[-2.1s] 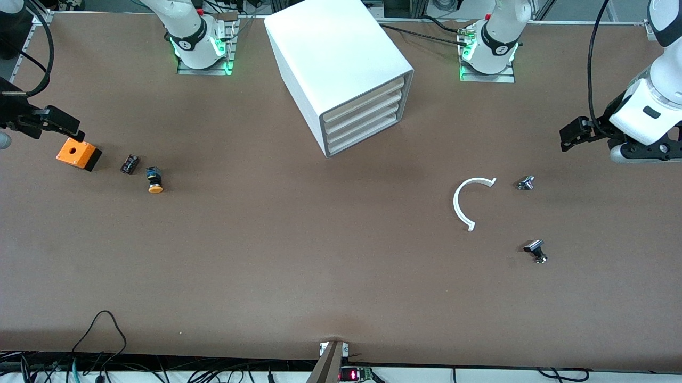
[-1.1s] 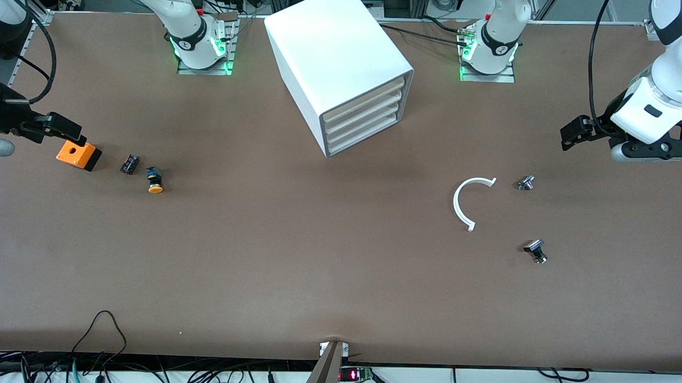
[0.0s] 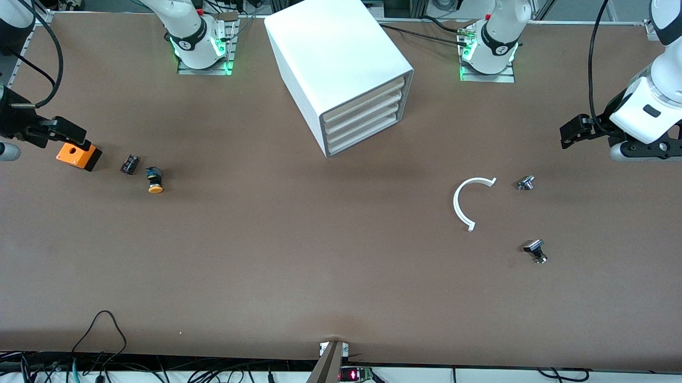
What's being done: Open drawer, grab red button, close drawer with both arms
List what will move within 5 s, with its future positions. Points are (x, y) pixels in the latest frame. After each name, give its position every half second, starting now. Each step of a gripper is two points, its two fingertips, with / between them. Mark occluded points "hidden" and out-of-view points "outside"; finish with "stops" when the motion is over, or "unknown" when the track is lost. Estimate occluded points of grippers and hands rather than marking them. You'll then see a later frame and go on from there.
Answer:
white drawer: (350, 88) (350, 88) (350, 88) (350, 88) (350, 88) (350, 88) (350, 88) (350, 88) (351, 91) (361, 107) (376, 130)
robot's left gripper: (564, 144)/(607, 143) (564, 144)/(608, 143) (556, 143)/(600, 142) (547, 140)/(590, 141) (501, 147)/(535, 150) (433, 134)/(455, 137) (399, 114)/(413, 118) (374, 101)/(389, 108) (373, 100)/(379, 104) (389, 122)/(392, 123) (406, 145)/(409, 147)
robot's right gripper: (47, 144)/(87, 147) (42, 144)/(82, 147) (41, 145)/(81, 149) (43, 146)/(83, 149) (43, 147)/(83, 150) (44, 148)/(85, 151) (65, 157)/(104, 159) (88, 165)/(128, 163) (116, 178)/(153, 165) (166, 196)/(199, 175) (233, 197)/(258, 168)

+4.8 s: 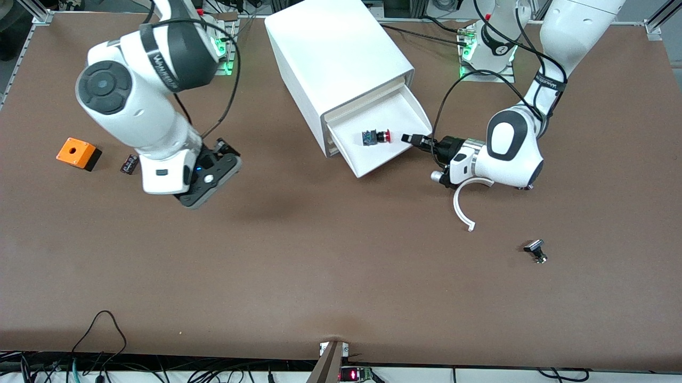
white drawer: (372, 123) (381, 137) stops
red push button: (376, 137) (384, 154) (384, 157) (384, 157) (384, 157) (384, 157) (384, 157) (385, 160) (388, 160) (369, 171) (326, 196)
robot's left gripper: (402, 137)/(404, 139) (410, 158)/(418, 162) (454, 191)/(472, 198) (524, 170)/(556, 184) (572, 136)/(615, 139) (563, 138)/(606, 137) (564, 137)/(606, 135) (564, 137)/(607, 135) (565, 137)/(607, 135) (560, 137)/(603, 136) (537, 150)/(577, 150)
robot's right gripper: (200, 198)/(230, 172) (266, 194)/(286, 162) (333, 174)/(342, 141) (367, 167)/(371, 136) (373, 163)/(375, 134) (374, 170)/(376, 142) (375, 172)/(376, 145) (378, 169)/(378, 157) (381, 169)/(381, 157) (366, 174)/(369, 161) (311, 201)/(320, 190)

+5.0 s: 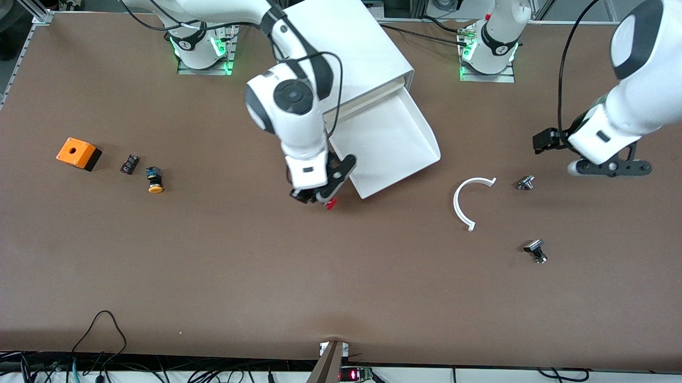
white drawer: (383, 140) (383, 140) (382, 140) (376, 132) (363, 111) (351, 90) stops
red push button: (324, 197) (263, 211) (232, 195) (198, 189) (189, 189) (181, 189) stops
robot's left gripper: (536, 151)/(576, 151) (466, 180)/(499, 178) (433, 191)/(461, 183) (403, 170)/(429, 161) (379, 133)/(405, 127) (373, 118)/(399, 111) (385, 129)/(412, 122) (473, 174)/(504, 173) (537, 146)/(577, 148) (548, 148)/(589, 148) (571, 149)/(613, 147)
robot's right gripper: (309, 202)/(318, 191) (248, 211)/(260, 203) (229, 189)/(242, 186) (187, 189)/(200, 188) (184, 185)/(197, 185) (173, 183)/(185, 182) (175, 186)/(189, 185) (159, 193)/(188, 191) (141, 198)/(173, 196) (119, 193)/(155, 190) (62, 179)/(103, 180)

